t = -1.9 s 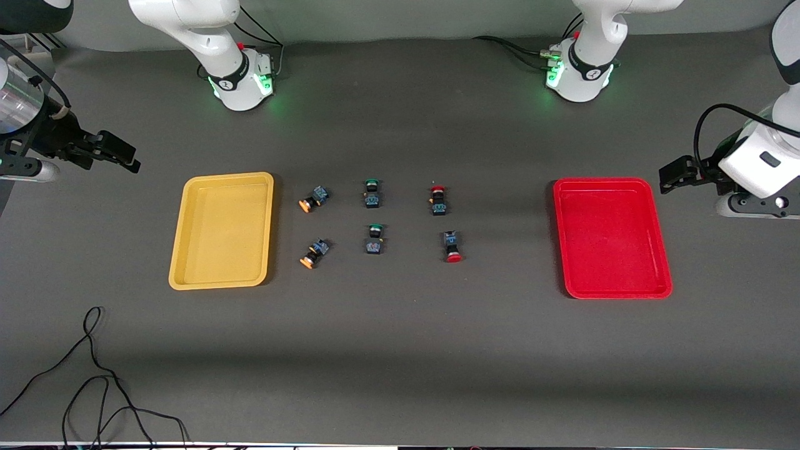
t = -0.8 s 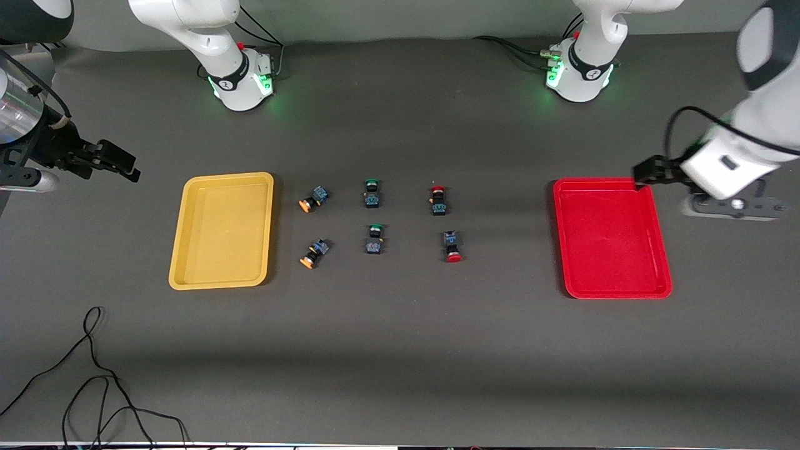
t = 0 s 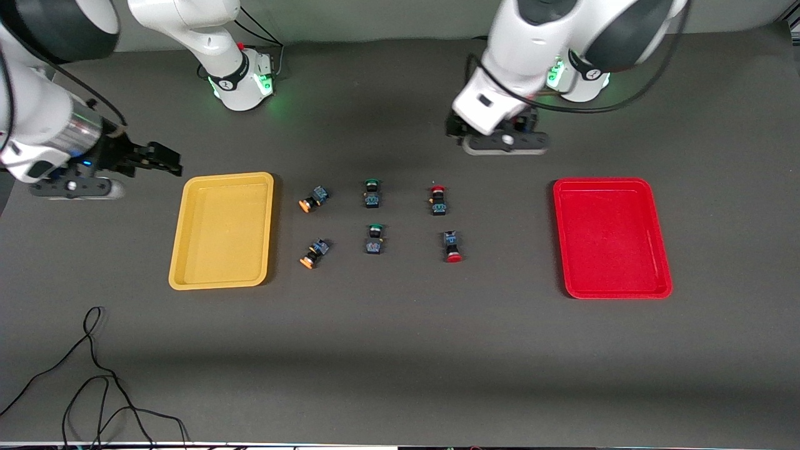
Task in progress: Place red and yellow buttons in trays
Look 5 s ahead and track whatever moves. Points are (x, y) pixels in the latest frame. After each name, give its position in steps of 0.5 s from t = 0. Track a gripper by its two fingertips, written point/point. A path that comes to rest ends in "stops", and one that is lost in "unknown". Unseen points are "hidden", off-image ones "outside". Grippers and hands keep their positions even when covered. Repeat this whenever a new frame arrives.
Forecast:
yellow push button: (314, 199) (314, 199) (314, 199) (314, 199) (314, 199) (314, 200) (309, 199) (247, 193) (202, 193) (200, 203) (221, 210)
red push button: (438, 199) (438, 199) (438, 199) (438, 199) (438, 199) (439, 199) (469, 197) (565, 219) (608, 239) (592, 249) (592, 249)
robot's left gripper: (459, 141)/(503, 140) (422, 148)/(461, 147) (421, 175)/(454, 172) (420, 188)/(451, 186) (427, 195)/(449, 194) (432, 199)/(443, 198) (458, 186)/(471, 183) (584, 208)/(598, 205) (593, 236)/(605, 234) (583, 242)/(604, 240) (613, 230)/(654, 226)
robot's right gripper: (138, 173)/(181, 173) (230, 194)/(265, 207) (287, 186)/(312, 206) (300, 193)/(323, 212) (303, 191)/(326, 209) (310, 195)/(323, 205) (311, 197)/(321, 205) (260, 188)/(270, 198) (196, 186)/(207, 195) (199, 203)/(209, 210) (225, 208)/(235, 215)

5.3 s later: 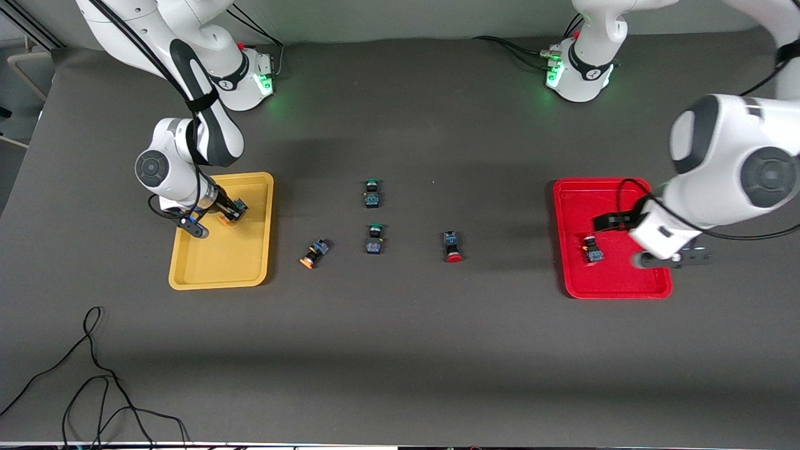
yellow push button: (314, 254) (314, 254) (314, 254) (314, 254) (314, 254) (307, 254) (300, 255) (275, 250) (197, 233) (212, 243) (220, 247)
red push button: (451, 246) (451, 246) hidden hidden hidden hidden hidden (650, 236) (631, 234) stops
robot's left gripper: (598, 229)/(639, 225) (473, 234)/(512, 228) (436, 262)/(469, 255) (434, 258)/(465, 251) (443, 256)/(455, 253) (464, 241)/(478, 237) (595, 235)/(609, 232) (634, 247)/(647, 246) (623, 242)/(636, 241) (638, 242)/(676, 241) (689, 213)/(736, 213)
robot's right gripper: (230, 208)/(240, 215) (221, 206)/(242, 220) (210, 214)/(234, 230) (252, 224)/(280, 244) (289, 242)/(316, 261) (300, 243)/(323, 261) (308, 250)/(317, 257) (270, 249)/(279, 256) (194, 231)/(203, 238) (209, 240)/(217, 246) (227, 246)/(234, 252)

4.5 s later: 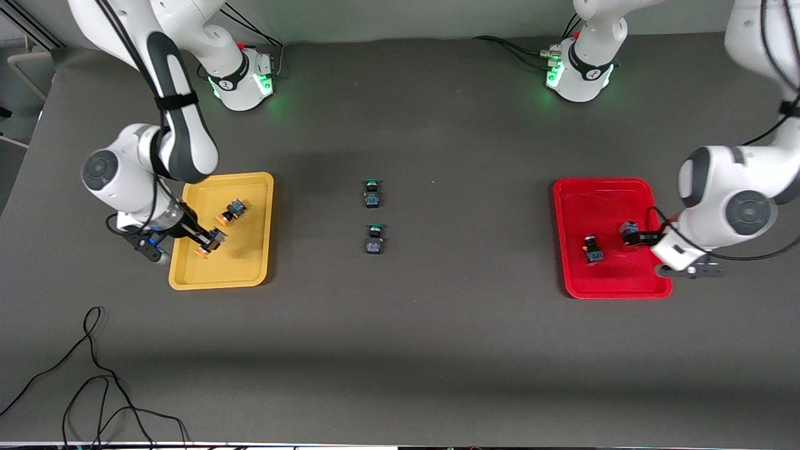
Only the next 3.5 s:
yellow push button: (211, 243) (220, 247) (228, 252) (235, 255) stops
robot's left gripper: (636, 243)/(672, 242) (686, 215)/(734, 215) (693, 186)/(745, 187) (671, 182)/(725, 187) stops
robot's right gripper: (207, 240)/(215, 246) (227, 246)/(234, 252) (226, 251)/(233, 256) (227, 250)/(242, 260) (219, 248)/(241, 262) (140, 232)/(169, 245) (96, 185)/(135, 193) (102, 180)/(144, 187)

